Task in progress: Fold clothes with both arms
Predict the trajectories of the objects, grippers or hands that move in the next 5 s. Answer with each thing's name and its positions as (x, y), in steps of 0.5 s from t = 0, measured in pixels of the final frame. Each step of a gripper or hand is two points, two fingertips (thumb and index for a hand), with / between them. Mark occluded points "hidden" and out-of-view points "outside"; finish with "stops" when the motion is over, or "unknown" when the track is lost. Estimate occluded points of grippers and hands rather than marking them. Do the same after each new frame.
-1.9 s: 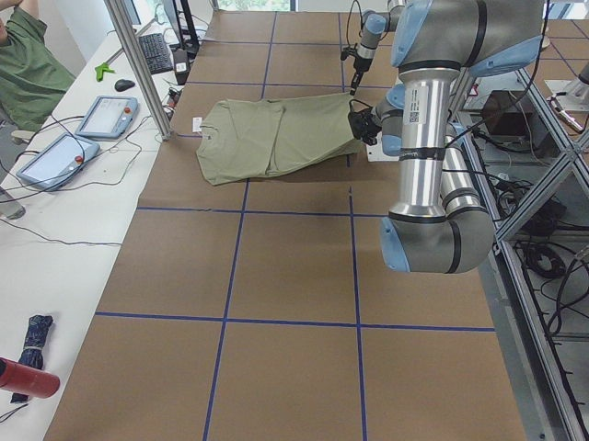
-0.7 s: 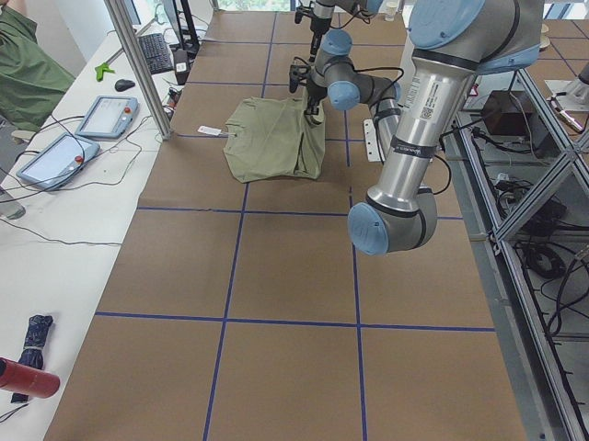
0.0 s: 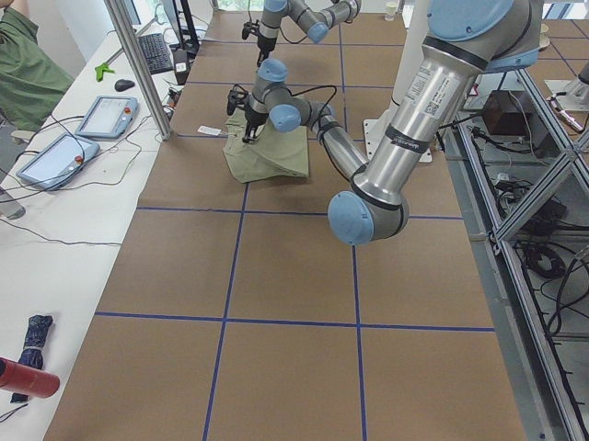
olive green shirt: (268, 139) (267, 138) (267, 138) (267, 138) (267, 138) (267, 138) (267, 138) (267, 138) (267, 138) (257, 149) (246, 160)
robot's left gripper: (245, 143)/(245, 142) (232, 165)/(232, 164) (232, 169)/(232, 168) (236, 165)/(240, 155) (272, 168)/(276, 149) (292, 182)/(294, 163) (297, 185)/(298, 170) (302, 178)/(302, 173) (303, 175)/(303, 174) (267, 194)/(268, 193) (203, 206)/(204, 205)
robot's right gripper: (259, 74)/(259, 73) (244, 87)/(244, 87) (243, 92)/(244, 91) (242, 93)/(244, 86) (240, 86)/(242, 75) stops

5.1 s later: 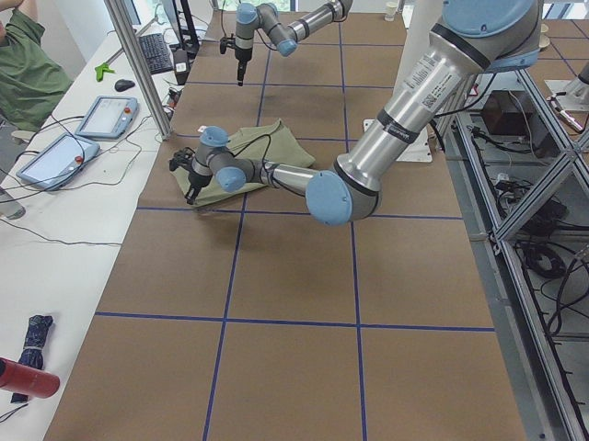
olive green shirt: (243, 164) (240, 165) (237, 167) (235, 168) (235, 168) (235, 168) (235, 168) (235, 168) (235, 168) (256, 158) (279, 147)
robot's left gripper: (189, 203)/(189, 203) (168, 197)/(174, 191) (176, 199)/(189, 181) stops
robot's right gripper: (240, 86)/(243, 74) (239, 90)/(243, 79) (244, 113)/(252, 104) (257, 129)/(265, 122) (261, 132)/(267, 126) (263, 134)/(268, 128) (264, 134)/(268, 129) (265, 133)/(266, 132) (267, 131)/(267, 131) (296, 117)/(296, 117) (323, 113)/(323, 112)

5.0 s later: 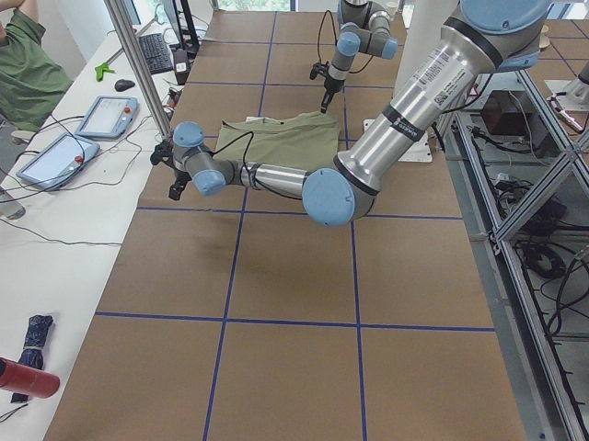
hand on the left: outside outside outside outside outside (48, 92)/(51, 97) (27, 120)/(31, 128) (22, 132)/(27, 141) stops
hand on the right: outside outside (11, 19)/(5, 10) (20, 19)/(14, 10) (39, 18)/(34, 10) (57, 17)/(53, 9) (45, 11)/(41, 5) (41, 12)/(36, 6) stops
robot's right gripper: (322, 113)/(323, 112) (320, 114)/(321, 107) (318, 124)/(317, 110) (328, 133)/(323, 120) (333, 132)/(327, 122) (334, 131)/(330, 125) (333, 124)/(333, 124) (339, 114)/(338, 114) (341, 119)/(339, 113) (321, 118)/(316, 105) (316, 124)/(311, 111)

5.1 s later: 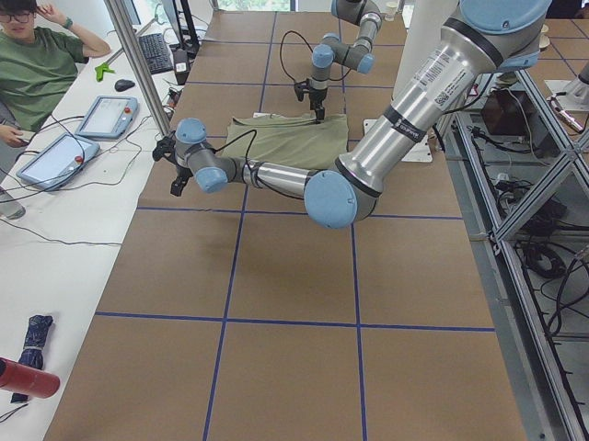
robot's right gripper: (317, 124)/(312, 111) (318, 122)/(313, 108) (312, 113)/(309, 98) (306, 104)/(303, 90) (294, 113)/(291, 99) (285, 117)/(281, 103) (282, 118)/(278, 104) (279, 116)/(275, 101) (271, 100)/(267, 84) (261, 94)/(257, 79) (253, 112)/(250, 98)

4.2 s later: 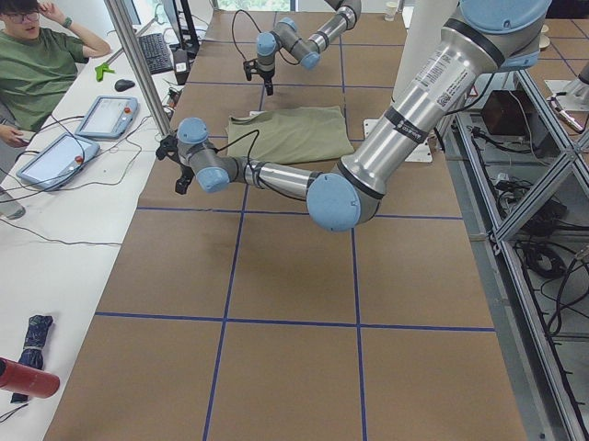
hand on the right: (41, 14)/(34, 7) (39, 18)/(32, 12) (37, 23)/(30, 16) (35, 27)/(29, 21) (34, 27)/(28, 20) (34, 26)/(27, 19) (34, 25)/(27, 17) (41, 22)/(31, 12) (48, 19)/(35, 6) (44, 21)/(35, 11) (38, 26)/(32, 19)
robot's left gripper: (184, 192)/(197, 173) (185, 191)/(198, 172) (185, 192)/(198, 173) (186, 193)/(199, 175) (187, 194)/(199, 175) (187, 191)/(200, 172) (202, 178)/(211, 157) (268, 158)/(270, 135) (321, 148)/(317, 125) (340, 150)/(334, 133) (351, 157)/(345, 141)
robot's right gripper: (268, 95)/(265, 79) (257, 98)/(254, 84) (253, 117)/(250, 103) (255, 122)/(251, 107) (254, 119)/(249, 104) (247, 99)/(242, 84) (243, 93)/(241, 81) (259, 87)/(262, 81) (286, 78)/(292, 76) (299, 85)/(306, 85) (301, 86)/(307, 86)

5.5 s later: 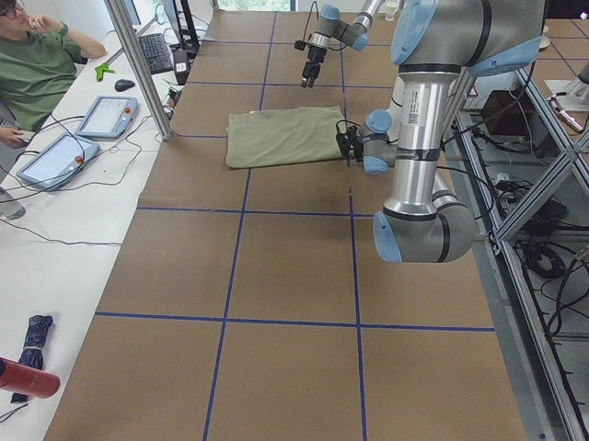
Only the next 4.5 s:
robot's left gripper: (353, 158)/(348, 144) (353, 156)/(348, 143) (351, 156)/(346, 143) (350, 155)/(346, 142) (350, 155)/(345, 143) (350, 155)/(345, 143) (349, 156)/(345, 144) (348, 152)/(346, 147) (346, 148)/(346, 147) (345, 145)/(345, 144)
robot's right gripper: (303, 88)/(309, 88) (303, 89)/(309, 89) (303, 89)/(309, 89) (303, 89)/(309, 89) (303, 89)/(309, 89) (303, 89)/(309, 89) (303, 89)/(309, 89) (304, 89)/(310, 89) (311, 95)/(321, 95) (323, 106)/(334, 103)

